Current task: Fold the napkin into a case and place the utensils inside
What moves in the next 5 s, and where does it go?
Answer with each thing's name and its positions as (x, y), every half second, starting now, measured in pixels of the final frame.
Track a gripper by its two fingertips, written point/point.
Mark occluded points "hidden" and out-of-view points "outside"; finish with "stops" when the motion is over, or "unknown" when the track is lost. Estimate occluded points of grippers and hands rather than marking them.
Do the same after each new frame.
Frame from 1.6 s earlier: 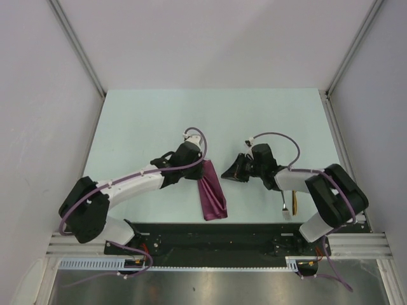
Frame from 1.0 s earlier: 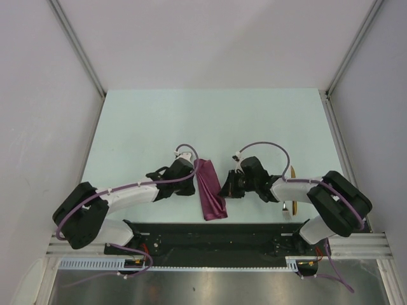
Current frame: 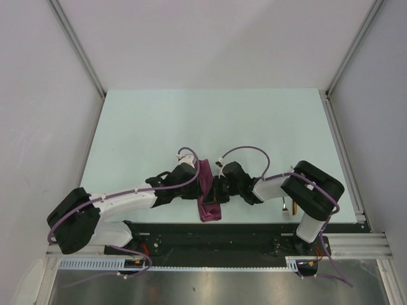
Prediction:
robot's left gripper: (198, 192)/(202, 192) (199, 195)/(205, 194) (193, 176)/(201, 174) (196, 162)/(200, 162) (198, 162)/(202, 162) (199, 165)/(201, 165) (201, 166)/(201, 166) (201, 167)/(201, 167) (200, 165)/(205, 166) (192, 189)/(194, 189) (202, 206)/(203, 206)
robot's right gripper: (203, 201)/(203, 201) (208, 195)/(209, 195) (217, 196)/(218, 196) (216, 182)/(217, 182) (205, 170)/(205, 170) (202, 170)/(202, 170) (198, 171)/(198, 171) (196, 170)/(196, 170) (206, 170)/(206, 170) (220, 199)/(221, 199) (215, 206)/(215, 206)

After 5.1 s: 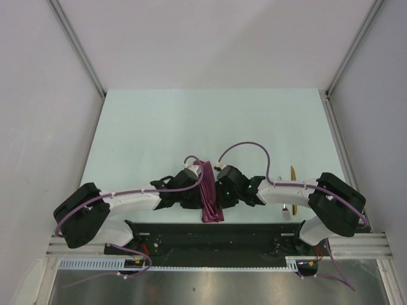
robot's left gripper: (202, 206)/(203, 206) (199, 209)/(199, 209) (196, 213)/(200, 213) (193, 197)/(206, 195) (199, 197)/(204, 196) (200, 197)/(200, 197) (199, 198)/(199, 198) (199, 198)/(199, 198) (199, 198)/(199, 198) (198, 197)/(198, 197) (190, 194)/(198, 192)
robot's right gripper: (215, 206)/(216, 206) (216, 204)/(216, 204) (209, 209)/(209, 209) (207, 210)/(207, 210) (208, 211)/(209, 211) (198, 207)/(207, 203) (191, 207)/(203, 203) (194, 221)/(205, 214) (196, 220)/(206, 212) (197, 219)/(206, 211) (202, 214)/(202, 214)

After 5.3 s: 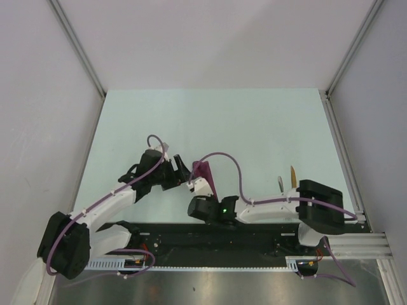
maroon cloth napkin: (206, 191) (208, 190) (210, 189) (208, 187) (204, 186) (194, 184) (193, 178) (205, 171) (209, 173) stops
robot's left gripper: (181, 183)/(194, 177) (188, 187)/(202, 181) (203, 182)/(206, 181) (216, 171)/(216, 171) (201, 172)/(201, 172) (184, 164)/(184, 164) (193, 158)/(193, 158) (213, 162)/(213, 162) (219, 167)/(231, 173) (211, 170)/(214, 170) (207, 182)/(207, 182)
robot's right gripper: (207, 211)/(207, 211) (209, 206)/(209, 206) (212, 205)/(213, 205) (219, 203)/(219, 203) (209, 201)/(210, 201) (192, 205)/(194, 205) (217, 190)/(223, 192) (256, 183)/(266, 188) (268, 182)/(278, 189) (266, 177)/(275, 184) (223, 149)/(225, 150)

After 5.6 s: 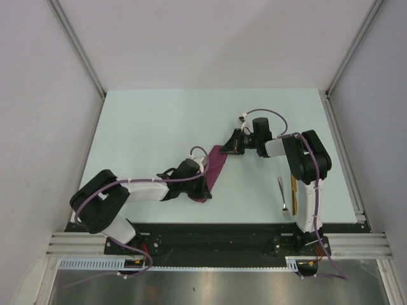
maroon cloth napkin: (211, 173) (210, 173) (209, 172) (204, 167) (200, 162) stops
silver fork: (284, 199) (284, 199) (284, 199) (284, 199) (284, 199) (284, 199) (284, 199) (277, 195) (259, 182) (253, 176) (246, 175)
robot's left gripper: (211, 196)/(211, 196) (213, 191)/(216, 191) (210, 199)/(211, 199) (193, 184)/(193, 184) (173, 179)/(176, 179) (190, 166)/(191, 166) (189, 173)/(197, 172) (198, 169)/(207, 169) (225, 192)/(236, 195) (234, 193)/(244, 194) (232, 194)/(232, 194)
robot's right gripper: (219, 151)/(219, 151) (221, 153)/(221, 153) (221, 155)/(221, 155) (216, 155)/(216, 155) (233, 126)/(237, 128) (271, 162)/(281, 170) (276, 185)/(287, 190) (278, 191)/(278, 191) (259, 177)/(259, 177) (255, 173)/(255, 173) (250, 171)/(251, 173)

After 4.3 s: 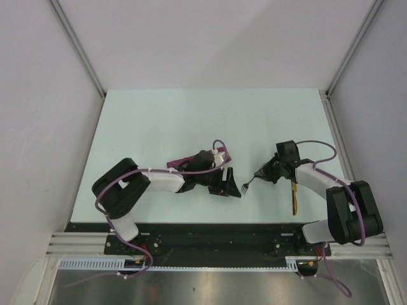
silver fork: (256, 177) (248, 175) (227, 169) (213, 166) (213, 168) (214, 170) (210, 167) (203, 160) (194, 161) (184, 165) (178, 165)
robot's left gripper: (230, 195)/(241, 196) (241, 195)/(241, 195) (208, 183)/(208, 183) (199, 192)/(199, 192) (197, 189)/(197, 189) (184, 183)/(194, 179) (183, 180)/(190, 174) (189, 171)/(189, 171) (162, 170)/(162, 170) (158, 172)/(158, 172) (157, 169)/(157, 169)
robot's right gripper: (256, 175)/(256, 175) (253, 171)/(253, 171) (236, 151)/(249, 155) (218, 160)/(223, 160) (217, 154)/(217, 154) (221, 155)/(221, 155) (220, 151)/(220, 151) (218, 151)/(219, 152) (240, 143)/(244, 146) (239, 153)/(242, 155) (235, 153)/(238, 154)

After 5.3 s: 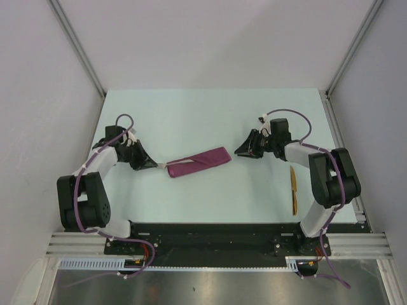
silver fork: (177, 163) (181, 162) (185, 162) (190, 162) (193, 160) stops
gold knife: (294, 190) (294, 190) (294, 190) (294, 190) (294, 190) (294, 190) (294, 190) (293, 190) (287, 185) (274, 180) (242, 172)
robot's left gripper: (156, 165)/(156, 165) (162, 164)/(162, 164) (165, 163)/(165, 163) (171, 161)/(171, 161) (175, 161)/(175, 161) (180, 159)/(180, 159) (167, 160)/(177, 154) (204, 166)/(217, 169) (211, 174)/(222, 178) (207, 173)/(219, 175) (199, 168)/(209, 165)
robot's right gripper: (235, 152)/(238, 154) (230, 148)/(230, 148) (223, 160)/(223, 160) (222, 160)/(222, 160) (222, 160)/(222, 160) (221, 159)/(221, 159) (222, 156)/(227, 157) (281, 157)/(298, 168) (284, 187)/(298, 199) (272, 178)/(272, 178) (244, 175)/(244, 175)

